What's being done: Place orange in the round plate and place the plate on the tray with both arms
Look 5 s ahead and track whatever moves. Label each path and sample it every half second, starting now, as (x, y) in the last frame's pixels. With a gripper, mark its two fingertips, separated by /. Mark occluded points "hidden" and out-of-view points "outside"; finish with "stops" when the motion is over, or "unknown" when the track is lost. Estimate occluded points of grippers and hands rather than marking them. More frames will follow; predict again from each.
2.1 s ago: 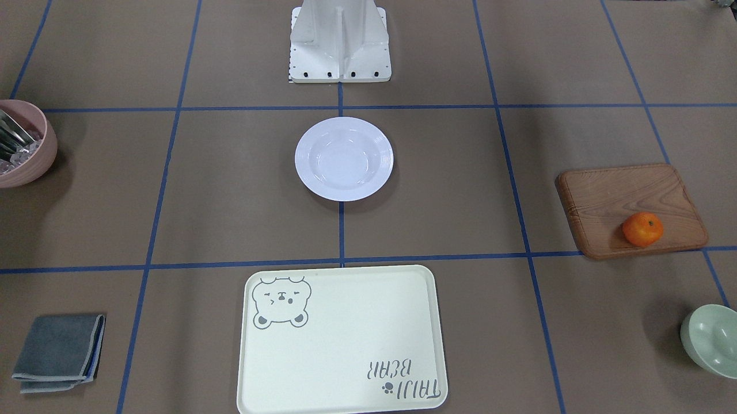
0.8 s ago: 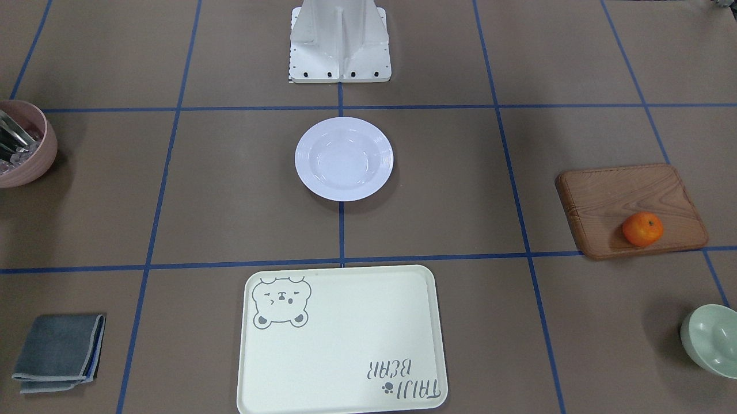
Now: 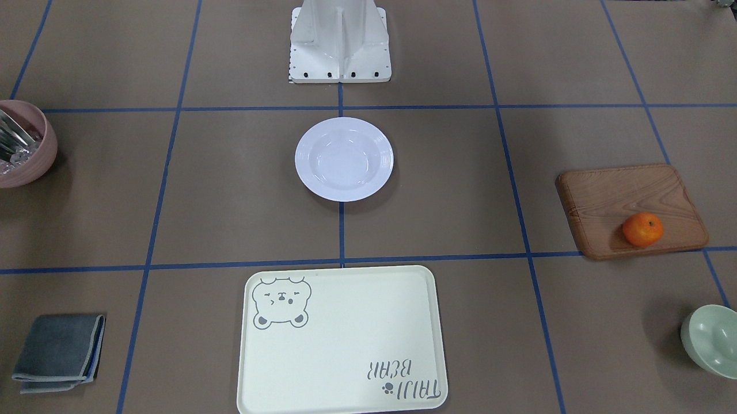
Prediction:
orange: (643, 229) (643, 229) (643, 229) (643, 229) (640, 229) (638, 229) (591, 219) (494, 199) (397, 179) (380, 171) (363, 164)
robot's left gripper: outside (718, 209)/(672, 194) (690, 219)/(648, 208) (671, 227)/(630, 217) (664, 233)/(624, 224) (655, 234)/(624, 227) (631, 240)/(599, 232) (527, 226)/(494, 222) (414, 180)/(381, 180) (367, 158)/(336, 159) (363, 156)/(334, 157)
robot's right gripper: outside (71, 213)/(18, 226) (112, 212)/(61, 221) (113, 213)/(63, 221) (111, 214)/(61, 222) (111, 215)/(61, 223) (111, 215)/(61, 223) (118, 212)/(68, 220) (155, 200)/(116, 205) (203, 188)/(176, 189) (232, 177)/(207, 179)

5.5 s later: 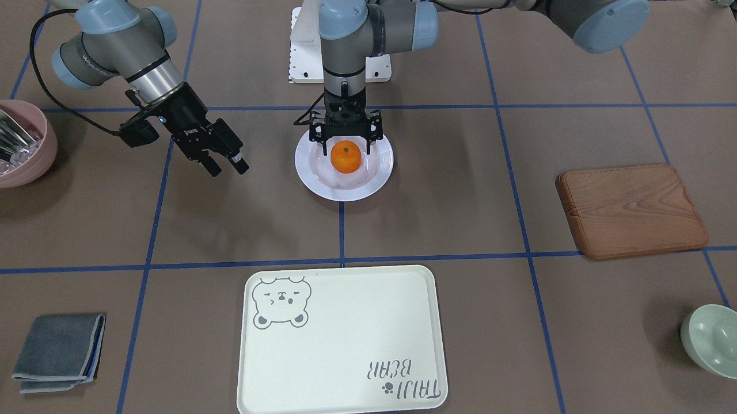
orange: (346, 156) (346, 156) (346, 156) (346, 156) (346, 156) (346, 156) (347, 157) (349, 171) (352, 185) (354, 198) (353, 241)
white round plate: (344, 159) (344, 159) (344, 159) (344, 159) (344, 159) (344, 159) (345, 160) (346, 165) (346, 170) (347, 183) (348, 224)
robot's left gripper: (367, 154)/(328, 155) (444, 184)/(400, 182) (617, 221)/(565, 221) outside/(706, 232) outside outside outside outside outside outside outside
robot's right gripper: (245, 171)/(219, 175) (266, 161)/(244, 163) (304, 136)/(286, 139) (319, 126)/(301, 128) (322, 129)/(303, 129) (329, 136)/(315, 136) (326, 140)/(319, 139) (321, 144)/(319, 144) (321, 141)/(321, 141) (320, 144)/(320, 145) (318, 196)/(318, 196)

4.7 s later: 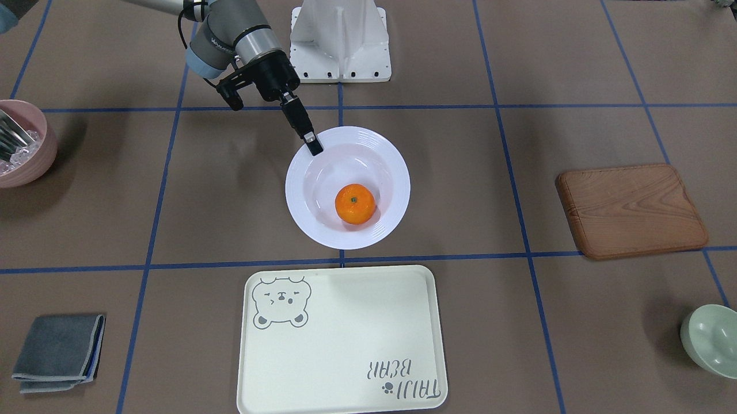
orange: (355, 204) (352, 265) (350, 326) (349, 370) (352, 357) stops
white round plate: (348, 187) (347, 247) (347, 306) (348, 350) (353, 343) stops
robot's right gripper: (319, 154)/(319, 154) (325, 231)/(325, 231) (335, 301)/(335, 301) (335, 307)/(334, 306) (336, 276)/(332, 273) (317, 273)/(285, 265) (217, 274)/(170, 270) (51, 269)/outside outside outside outside

